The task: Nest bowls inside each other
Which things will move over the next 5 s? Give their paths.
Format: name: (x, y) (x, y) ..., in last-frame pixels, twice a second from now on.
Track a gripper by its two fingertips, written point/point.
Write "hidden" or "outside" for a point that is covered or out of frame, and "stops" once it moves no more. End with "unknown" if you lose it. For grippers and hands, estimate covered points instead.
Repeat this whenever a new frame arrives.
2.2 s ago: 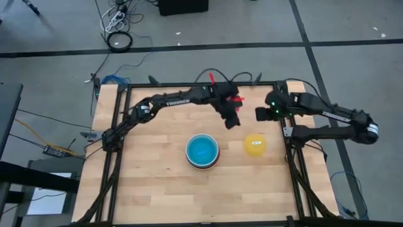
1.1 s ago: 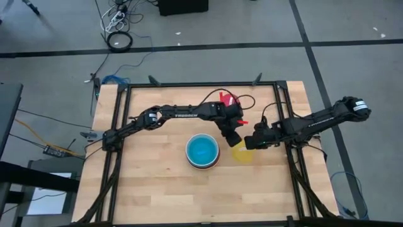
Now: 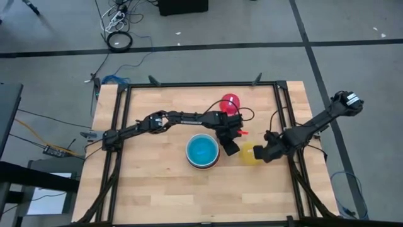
yellow translucent bowl: (251, 154) (251, 153) (264, 116) (267, 108) stops
pink translucent bowl: (230, 104) (230, 104) (230, 104) (230, 104) (230, 104) (229, 106) (230, 112) (232, 123) (233, 134) stops
robot's left gripper: (232, 152)/(233, 152) (240, 151)/(240, 151) (244, 151)/(244, 151) (249, 119)/(249, 119) (229, 96)/(229, 96) (226, 96)/(226, 96) (226, 108)/(226, 108) (226, 130)/(226, 130) (229, 119)/(229, 119) (221, 122)/(222, 123) (224, 123)/(224, 124)
robot's right gripper: (267, 156)/(267, 156) (261, 157)/(261, 157) (252, 150)/(252, 150) (263, 136)/(263, 136) (249, 122)/(249, 122) (241, 120)/(241, 120) (239, 115)/(239, 115) (241, 115)/(241, 115) (242, 120)/(242, 120) (246, 132)/(246, 132) (245, 132)/(245, 132)

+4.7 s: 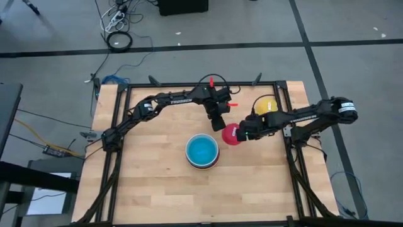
pink translucent bowl: (232, 134) (230, 135) (229, 139) (228, 142) (230, 141) (226, 138) (216, 135) (207, 141) (203, 149) (203, 152) (197, 151)
robot's left gripper: (220, 124)/(220, 125) (223, 125)/(223, 126) (217, 133)/(217, 133) (219, 138)/(219, 139) (221, 137)/(221, 138) (221, 134)/(221, 135) (210, 129)/(210, 130) (194, 134)/(194, 135) (191, 144)/(191, 146) (192, 150)/(192, 152) (190, 137)/(191, 139)
robot's right gripper: (249, 135)/(249, 135) (243, 133)/(243, 133) (240, 135)/(240, 135) (238, 141)/(238, 141) (238, 138)/(238, 138) (237, 131)/(237, 131) (229, 126)/(229, 126) (213, 140)/(213, 140) (211, 142)/(211, 142) (212, 158)/(212, 158) (206, 155)/(206, 155)

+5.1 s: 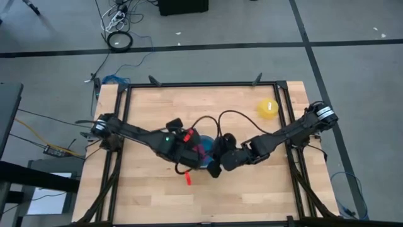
yellow translucent bowl: (268, 108) (268, 108) (268, 108) (267, 109) (261, 111) (256, 113) (249, 118) (243, 122) (243, 122) (226, 120) (219, 118)
robot's left gripper: (190, 135)/(191, 137) (195, 127)/(196, 128) (218, 104)/(218, 105) (210, 99)/(210, 100) (201, 87)/(202, 88) (193, 86)/(194, 88) (184, 87)/(185, 88) (197, 96)/(197, 97) (209, 94)/(209, 95) (201, 104)/(202, 105) (205, 111)/(206, 111)
robot's right gripper: (205, 153)/(206, 153) (217, 145)/(217, 145) (249, 125)/(249, 125) (262, 117)/(262, 117) (269, 107)/(269, 107) (266, 109)/(266, 109) (244, 120)/(244, 120) (254, 110)/(254, 110) (258, 120)/(258, 120) (235, 114)/(235, 114) (237, 119)/(237, 119)

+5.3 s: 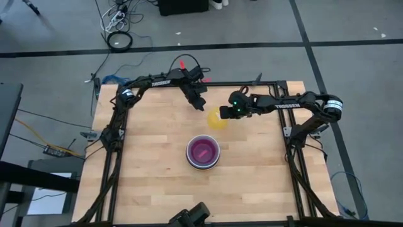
yellow translucent bowl: (217, 118) (217, 118) (216, 117) (213, 116) (208, 118) (204, 121) hidden (203, 150) stops
robot's left gripper: (204, 110)/(204, 111) (205, 111)/(205, 111) (206, 114)/(207, 115) (204, 115)/(205, 115) (200, 112)/(200, 113) (200, 110)/(200, 111) (203, 143)/(203, 145) (195, 146)/(196, 148) (171, 124)/(172, 125) (145, 126)/(145, 127) (143, 128)/(143, 129)
robot's right gripper: (227, 116)/(227, 116) (233, 119)/(233, 119) (229, 122)/(229, 122) (221, 117)/(221, 117) (216, 116)/(216, 116) (212, 120)/(212, 120) (211, 139)/(211, 139) (221, 152)/(221, 152) (239, 138)/(239, 138) (248, 125)/(248, 125) (263, 132)/(263, 132)

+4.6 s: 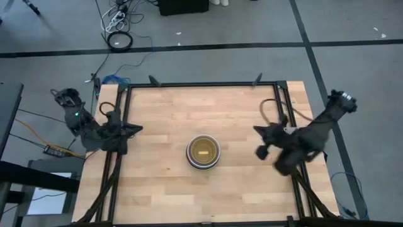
robot's left gripper: (143, 128)/(143, 129) (143, 127)/(143, 128) (145, 124)/(145, 124) (150, 121)/(150, 122) (159, 118)/(159, 119) (163, 113)/(163, 114) (163, 116)/(163, 117) (161, 113)/(161, 114) (152, 114)/(152, 115) (154, 117)/(154, 118) (152, 112)/(152, 112)
robot's right gripper: (253, 127)/(253, 127) (263, 131)/(263, 131) (262, 130)/(262, 130) (263, 122)/(263, 122) (245, 132)/(245, 132) (239, 117)/(239, 117) (240, 120)/(240, 120) (244, 117)/(244, 117) (256, 112)/(256, 112) (251, 117)/(251, 117) (251, 117)/(251, 117)

